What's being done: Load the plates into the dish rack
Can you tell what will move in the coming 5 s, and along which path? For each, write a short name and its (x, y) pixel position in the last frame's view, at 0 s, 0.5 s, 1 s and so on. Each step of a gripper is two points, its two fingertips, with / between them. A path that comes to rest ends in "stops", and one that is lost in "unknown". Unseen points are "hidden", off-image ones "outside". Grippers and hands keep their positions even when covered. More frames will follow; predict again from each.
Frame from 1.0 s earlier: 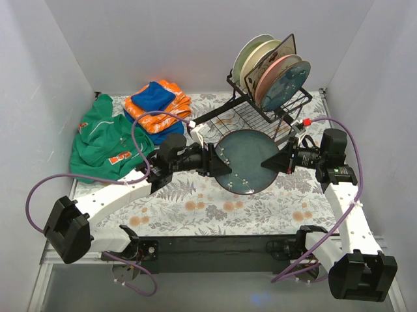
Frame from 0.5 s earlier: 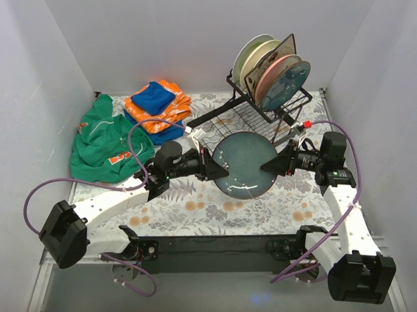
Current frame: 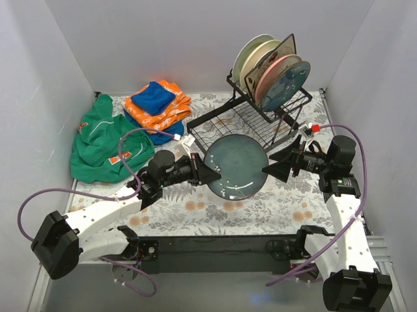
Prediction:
dark teal plate with white blossoms: (236, 167) (229, 166) (226, 156) (233, 141) (248, 124) (271, 98) (293, 88) (298, 83) (303, 81) (304, 79) (306, 83)
robot's left gripper: (219, 175)/(221, 175) (211, 175)/(213, 175) (209, 163)/(211, 164) (215, 148)/(217, 149) (228, 131)/(230, 132) (249, 103)/(251, 104) (274, 89)/(277, 91) (280, 76)/(283, 78) (284, 80)/(287, 82) (284, 78)/(287, 81) (285, 85)/(288, 87)
robot's right gripper: (262, 167)/(269, 156) (276, 159)/(290, 149) (286, 155)/(303, 147) (293, 153)/(312, 148) stops

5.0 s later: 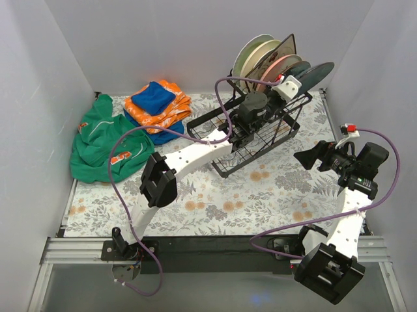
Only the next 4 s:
dark teal plate with white blossoms: (306, 83) (306, 88) (303, 90) (297, 92) stops
robot's left gripper: (285, 85)/(288, 87) (285, 89)/(288, 91) (284, 94)/(287, 96) (281, 79)/(295, 88) (282, 74)/(299, 84) (244, 79)/(265, 90) (155, 137)/(178, 139) (152, 153)/(174, 153) (151, 155)/(173, 154)
robot's right gripper: (296, 152)/(312, 151) (296, 152)/(312, 151) (296, 152)/(312, 151) (296, 153)/(312, 151) (296, 153)/(312, 151) (306, 150)/(326, 149) (326, 152)/(353, 154) (334, 157)/(361, 162) (335, 156)/(363, 162)

